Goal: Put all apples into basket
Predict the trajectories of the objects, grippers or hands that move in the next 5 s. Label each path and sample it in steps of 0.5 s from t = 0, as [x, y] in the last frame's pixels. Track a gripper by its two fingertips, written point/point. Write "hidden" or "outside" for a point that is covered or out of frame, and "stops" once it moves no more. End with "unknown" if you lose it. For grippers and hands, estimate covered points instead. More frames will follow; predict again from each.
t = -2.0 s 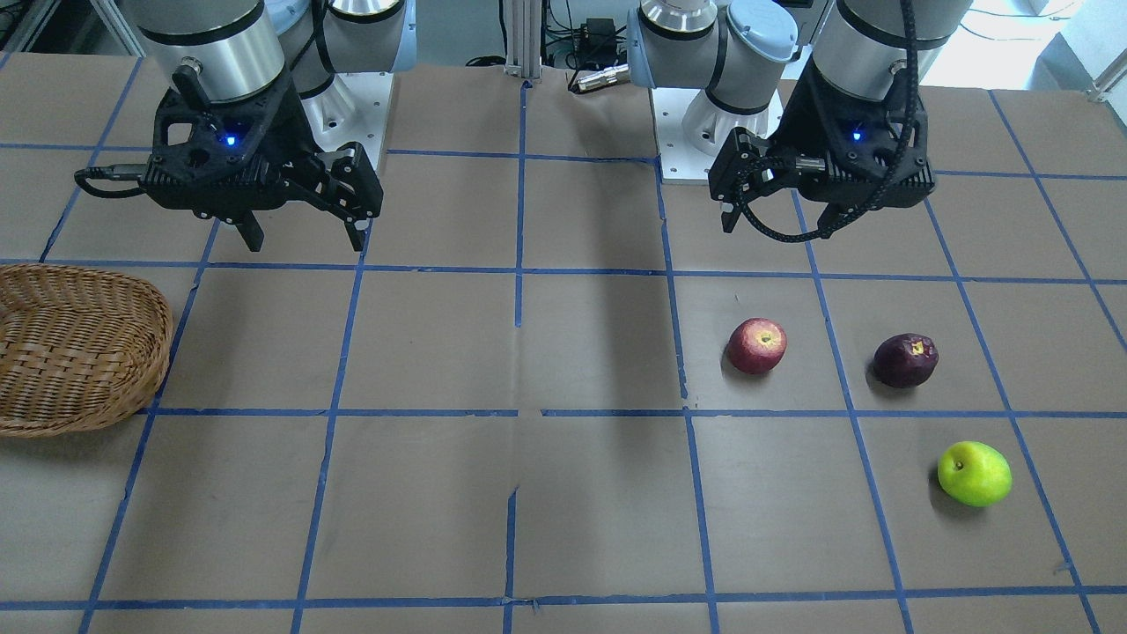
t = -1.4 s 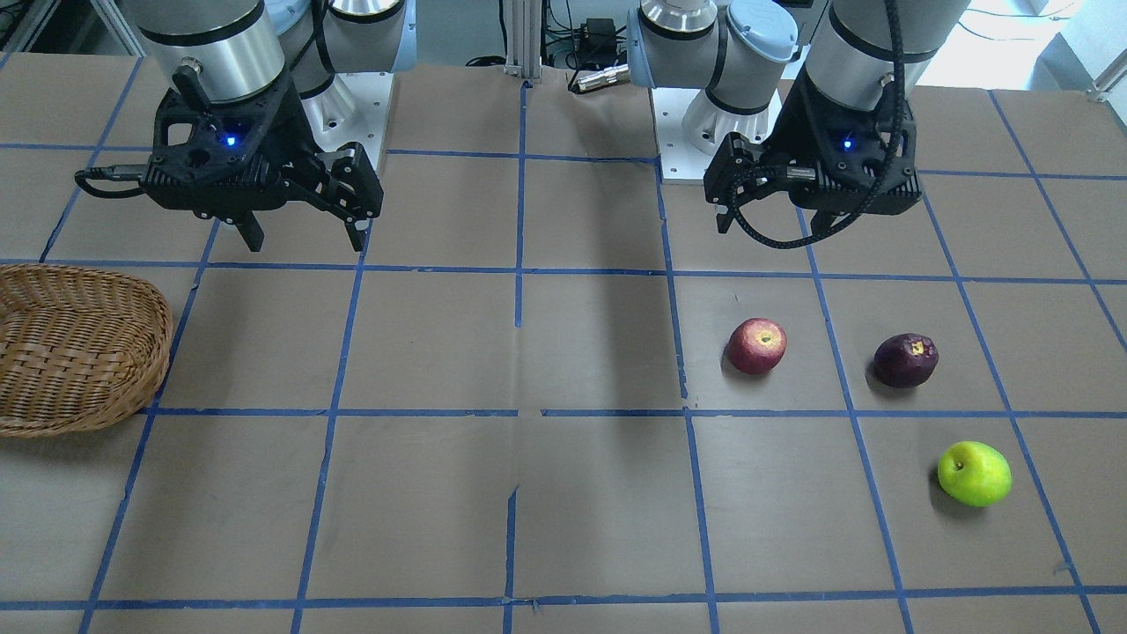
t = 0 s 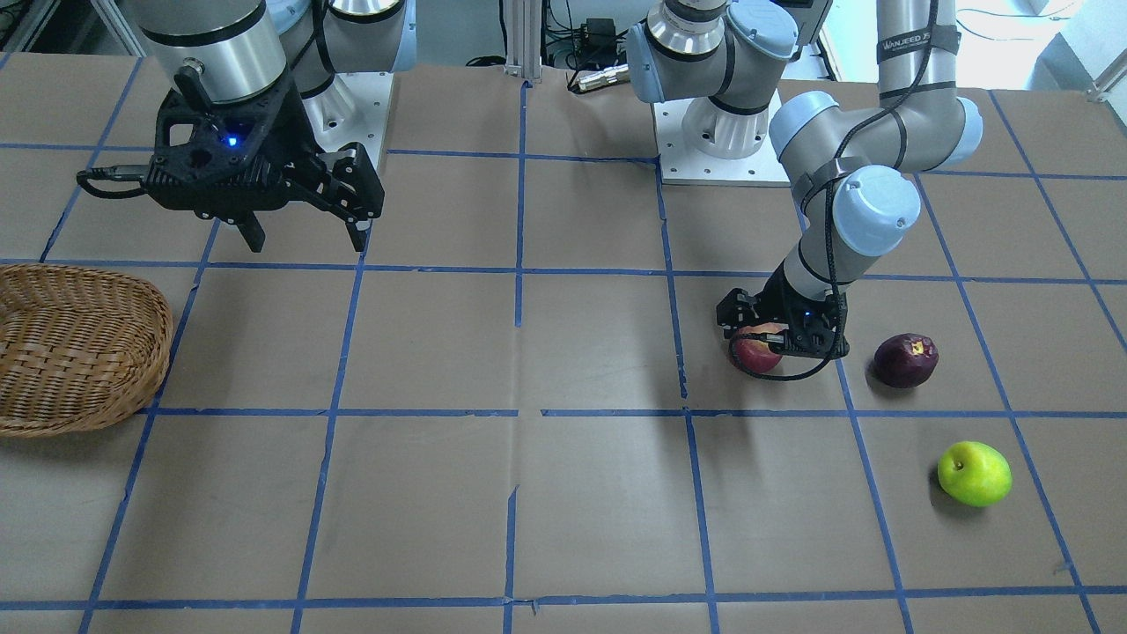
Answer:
red apple: [757, 347] [758, 351] [759, 355] [675, 369] [562, 388] [512, 413] stops
robot's left gripper: [785, 339]/[727, 333] [778, 348]/[724, 343] [779, 355]/[732, 353] [730, 362]/[678, 364] [593, 378]/[538, 384] [538, 404]/[485, 407] [597, 410]/[530, 412] [808, 382]/[737, 378] [956, 358]/[892, 350] [950, 347]/[893, 340] [936, 356]/[881, 348]
robot's right gripper: [360, 248]/[266, 247] [360, 248]/[266, 248] [360, 248]/[267, 247] [360, 248]/[267, 248] [362, 250]/[268, 249] [367, 252]/[277, 250] [378, 281]/[295, 279] [396, 351]/[322, 350] [474, 411]/[404, 405] [539, 423]/[472, 418] [538, 427]/[475, 423]

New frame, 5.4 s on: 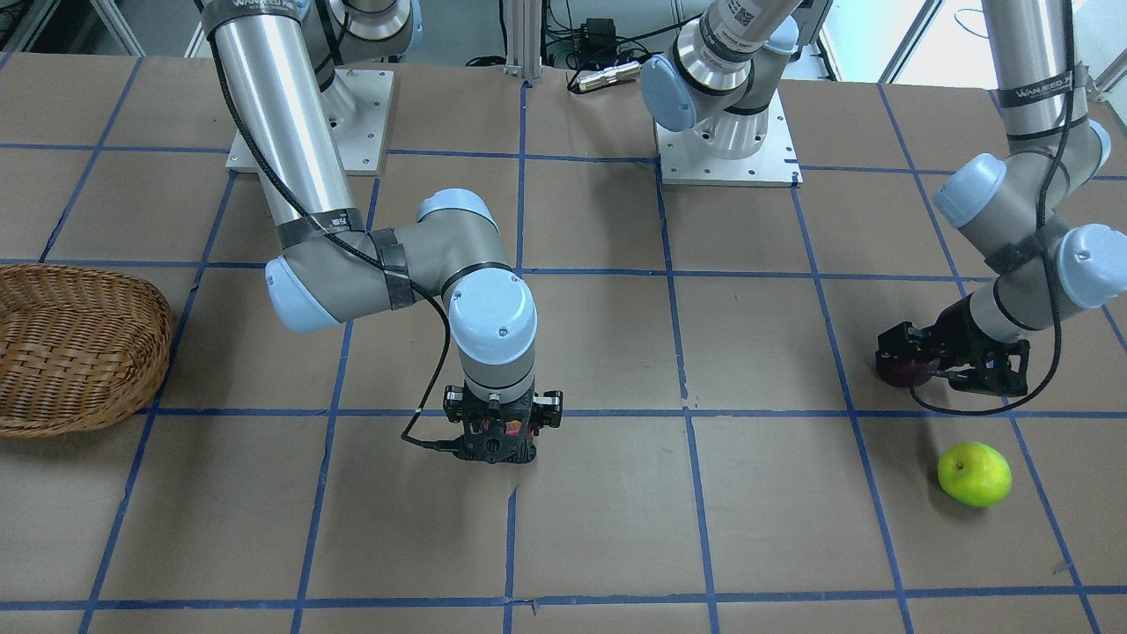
red apple: [507, 421] [391, 418] hidden hidden hidden [2, 359] stops
dark purple apple: [905, 361] [911, 353] [762, 375] [588, 402] [547, 413] [528, 421] [528, 421] [528, 421] [528, 421] [528, 421] hidden
robot's left gripper: [931, 367]/[878, 360] [932, 358]/[885, 352] [804, 373]/[749, 368] [611, 395]/[555, 398] [559, 413]/[504, 417] [573, 409]/[507, 412] [754, 402]/[683, 399] [983, 427]/[913, 415] [1047, 469]/[982, 450] [1032, 482]/[975, 464] [1004, 482]/[953, 465]
robot's right gripper: [532, 430]/[477, 426] [437, 425]/[377, 423] [164, 375]/[94, 377] [0, 338]/outside outside [2, 352]/outside [62, 359]/outside [269, 400]/[192, 395] [472, 438]/[398, 431] [543, 431]/[474, 423] [558, 431]/[494, 426]

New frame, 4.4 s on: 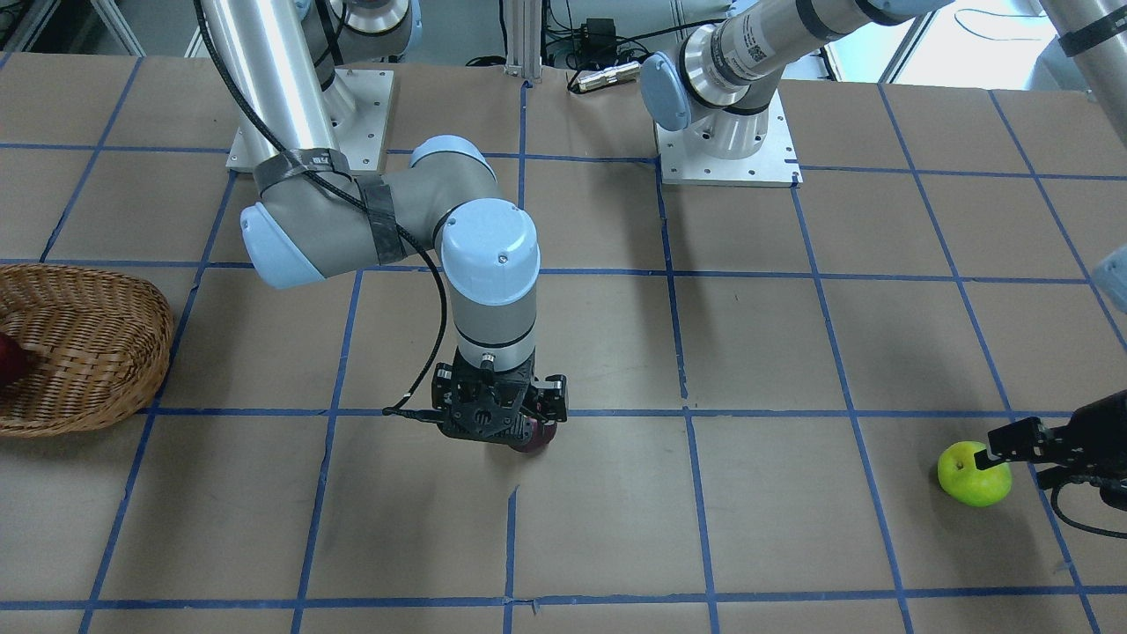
dark purple apple: [528, 421] hidden hidden hidden [241, 411] [165, 392] [89, 373] [49, 362] stops
green apple: [974, 474] [974, 474] [922, 453] [862, 430] [786, 416] [673, 423] [561, 430] [502, 433] stops
robot's left gripper: [1036, 482]/[978, 463] [1008, 481]/[956, 464] [986, 474]/[947, 460] [930, 439]/[888, 427] [782, 412]/[732, 410] [583, 429]/[528, 434] [527, 421]/[474, 423] [585, 423]/[514, 423] [726, 383]/[646, 380] [803, 324]/[719, 324] [817, 287]/[731, 287]
robot's right gripper: [536, 430]/[466, 422] [558, 430]/[492, 425] [553, 434]/[496, 430] [473, 439]/[412, 433] [217, 404]/[148, 401] [53, 365]/outside [63, 358]/outside [84, 352]/[2, 355] [250, 390]/[171, 384] [481, 422]/[410, 411] [536, 433]/[470, 424]

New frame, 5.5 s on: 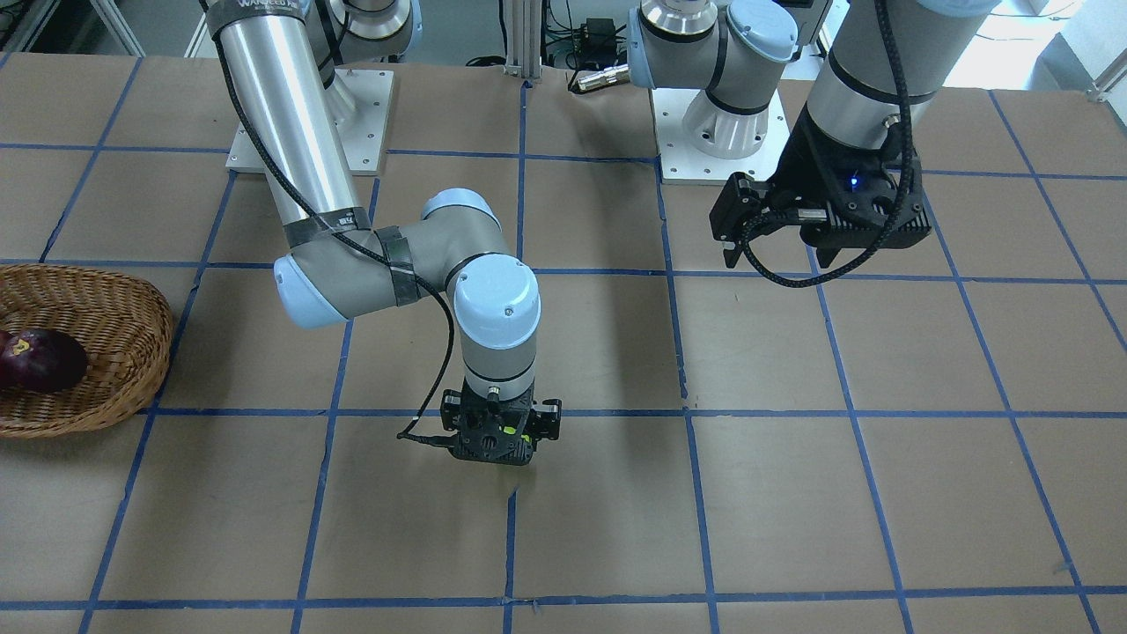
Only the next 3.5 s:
green apple: [502, 433] [380, 426] [239, 395] [84, 347] [80, 348] [98, 354] [115, 361] [115, 361]
robot's right gripper: [533, 445]/[472, 438] [470, 446]/[414, 439] [232, 401]/[168, 397] [108, 352]/[47, 356] [94, 344]/[17, 352] [50, 289]/outside [151, 224]/[58, 222] [314, 225]/[226, 216]

